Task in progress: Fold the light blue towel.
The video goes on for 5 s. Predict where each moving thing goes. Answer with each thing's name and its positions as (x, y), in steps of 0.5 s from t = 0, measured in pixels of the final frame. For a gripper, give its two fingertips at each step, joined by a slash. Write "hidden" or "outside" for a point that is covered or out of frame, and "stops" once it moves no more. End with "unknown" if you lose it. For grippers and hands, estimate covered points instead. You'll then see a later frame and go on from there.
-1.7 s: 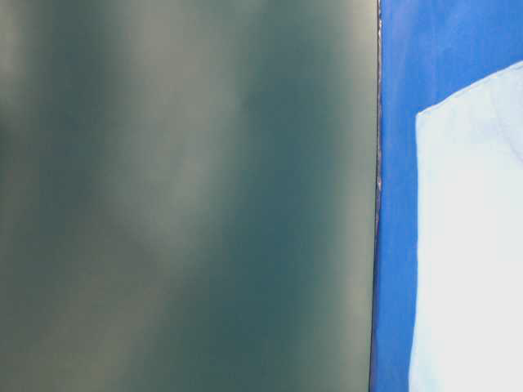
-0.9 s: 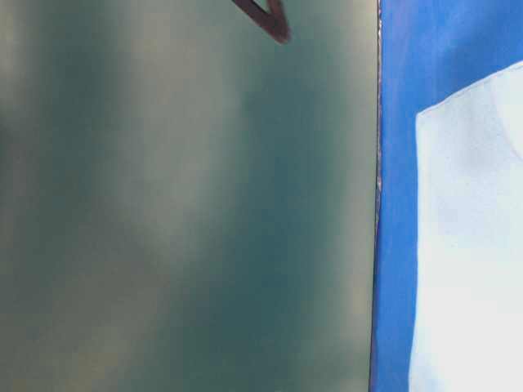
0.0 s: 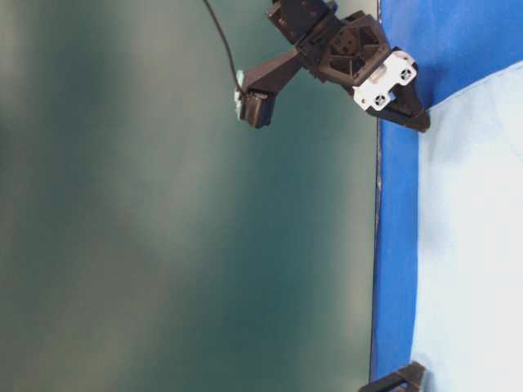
light blue towel: (476, 237) (469, 237) (463, 238) (456, 238) (488, 225) (499, 222) stops
right gripper: (424, 131)/(428, 126) (412, 128)/(417, 123) (401, 125)/(405, 120) (389, 122)/(393, 118) (449, 89)/(453, 85) (493, 72)/(495, 67) (510, 65)/(516, 57) (453, 82)/(479, 64) (452, 96)/(458, 89) (472, 101)/(477, 95) (491, 105)/(495, 100)
left gripper: (416, 363)/(424, 367) (405, 370)/(413, 374) (395, 377)/(402, 381) (384, 384)/(391, 387) outside outside outside outside outside outside outside

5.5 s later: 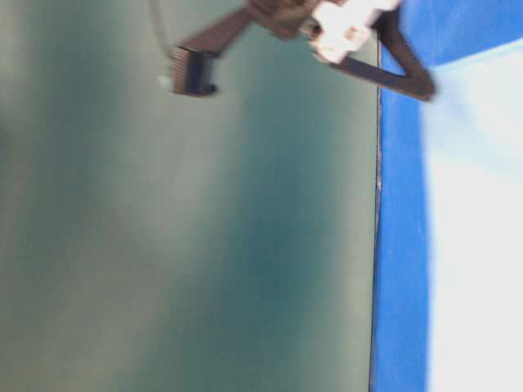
light blue towel: (476, 224) (387, 221) (393, 216) (382, 195) (384, 124) (383, 41) (435, 42) (463, 93) (465, 127) (467, 137) (469, 148)
right gripper: (430, 99)/(434, 94) (301, 69)/(307, 64) (293, 84)/(298, 78) (287, 121)/(291, 117) (269, 147)/(273, 143) (280, 82)/(284, 78) (320, 107)/(324, 103) (346, 159)/(351, 155) (356, 180)/(362, 175) (337, 158)/(343, 153) (295, 121)/(301, 116)
left gripper: outside outside outside (280, 258)/(289, 262) (276, 97)/(287, 102) (286, 17)/(297, 19) (361, 35)/(372, 38) (446, 107)/(460, 113) (480, 153)/(512, 145) (408, 183)/(444, 176) (283, 229)/(303, 241)

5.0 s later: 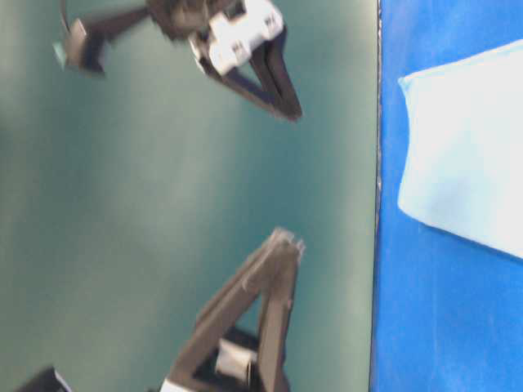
light blue towel: (469, 149) (469, 149) (469, 149) (469, 149) (469, 149) (472, 151) (463, 153) (453, 154) (449, 152) (467, 149) (495, 150)
right gripper: (294, 120)/(300, 115) (291, 66)/(299, 61) (297, 18)/(308, 11) (344, 67)/(350, 62) (406, 88)/(412, 82) (419, 108)/(425, 103) (400, 109)/(404, 105) (378, 106)/(383, 101) (374, 98)/(378, 93) (426, 78)/(431, 73) (509, 69)/(513, 62)
left gripper: (279, 230)/(300, 243) (272, 289)/(289, 305) (267, 337)/(281, 357) (306, 224)/(318, 229) (389, 188)/(399, 193) (417, 195)/(424, 199) (394, 196)/(401, 200) (371, 194)/(377, 198) (375, 201)/(382, 205) (437, 223)/(444, 226) (521, 244)/(521, 247)

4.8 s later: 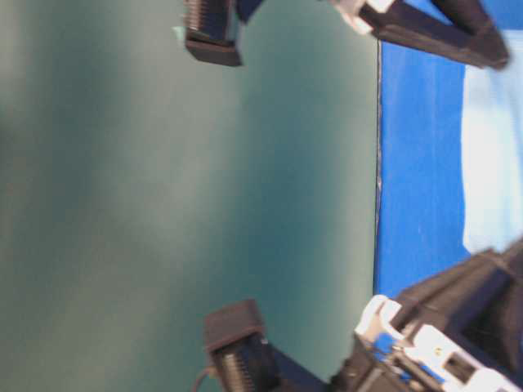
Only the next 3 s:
right gripper: (502, 67)/(507, 60) (521, 72)/(521, 64) outside outside outside outside outside

